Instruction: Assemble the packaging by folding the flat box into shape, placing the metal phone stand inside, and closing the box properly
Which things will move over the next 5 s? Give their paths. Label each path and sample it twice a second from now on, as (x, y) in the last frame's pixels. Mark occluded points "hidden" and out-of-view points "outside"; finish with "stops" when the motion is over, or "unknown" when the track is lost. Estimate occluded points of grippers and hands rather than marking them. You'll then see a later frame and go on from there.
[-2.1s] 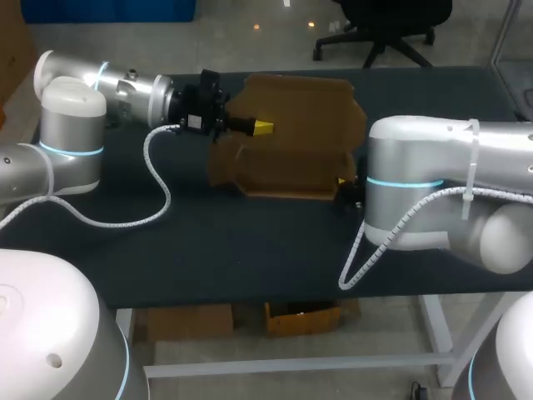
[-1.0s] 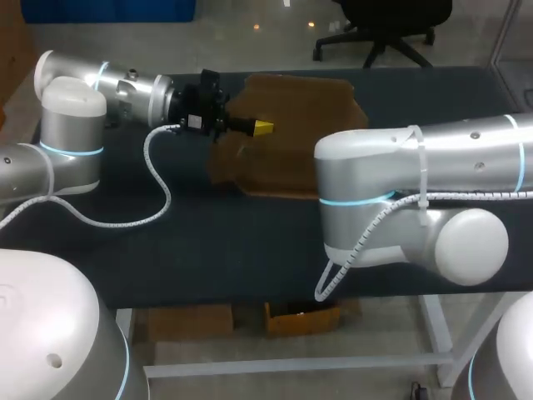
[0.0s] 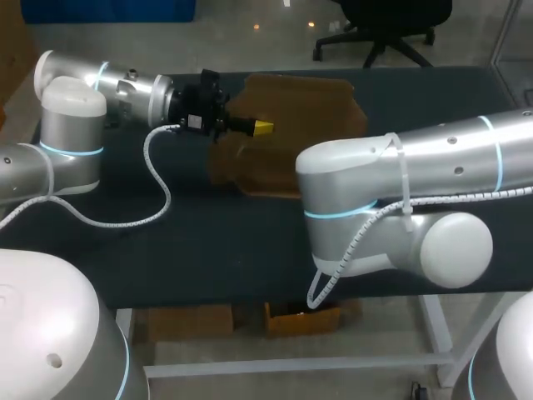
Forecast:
robot's right gripper: (338, 191) (341, 199) (344, 210) (355, 218) (367, 216) (374, 209) (374, 205) (370, 199) (367, 191) (361, 186) (354, 181)

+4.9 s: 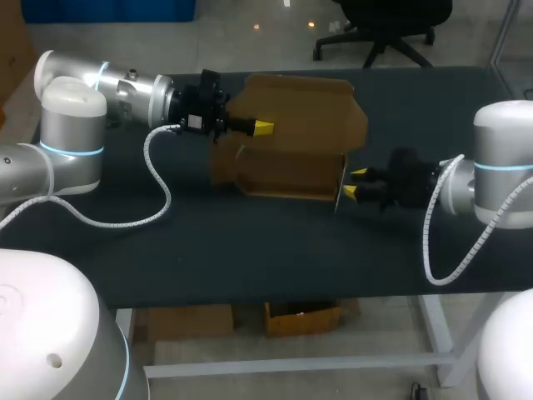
robot's right gripper: (355, 182) (349, 179) (345, 180) (343, 179) (343, 178) (341, 179) (341, 179) (343, 180) (343, 180) (342, 178) (343, 176)

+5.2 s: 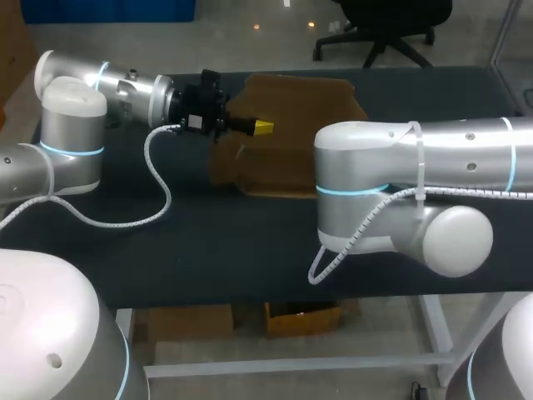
cardboard packaging box: (289, 138) (289, 138) (289, 138) (289, 138) (290, 140) (291, 145) (292, 149) (297, 146) (306, 136) (315, 124) (322, 111)
robot's left gripper: (266, 124) (267, 124) (267, 125) (267, 124) (266, 125) (261, 115) (238, 111) (219, 101) (207, 95) (199, 100) (189, 107)
robot's right gripper: (343, 176) (343, 174) (342, 172) (341, 171) (341, 171) (340, 170) (341, 172) (343, 163) (349, 157) (352, 148) (352, 146)

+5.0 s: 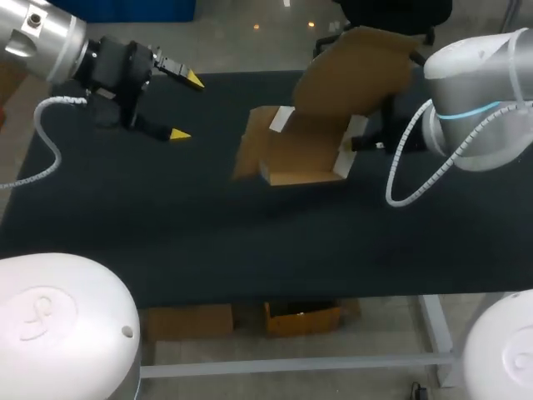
cardboard packaging box: (322, 111) (318, 105) (313, 105) (306, 110) (302, 112) (296, 119) (299, 136) (303, 149) (303, 157) (303, 164) (304, 170)
robot's left gripper: (189, 107) (188, 102) (187, 110) (185, 118) (186, 120) (183, 132) (180, 140) stops
robot's right gripper: (352, 146) (352, 144) (357, 144) (361, 158) (358, 157) (358, 160) (362, 180) (367, 188) (363, 187) (367, 194) (367, 200)

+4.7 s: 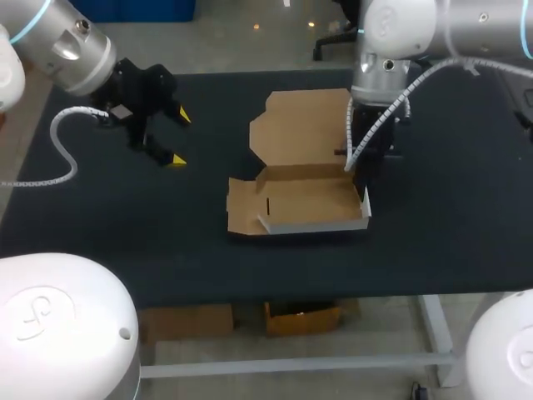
cardboard packaging box: (303, 167) (305, 173) (306, 177) (305, 178) stops
robot's right gripper: (367, 196) (369, 202) (369, 206) (369, 206) (368, 205) (368, 211) stops

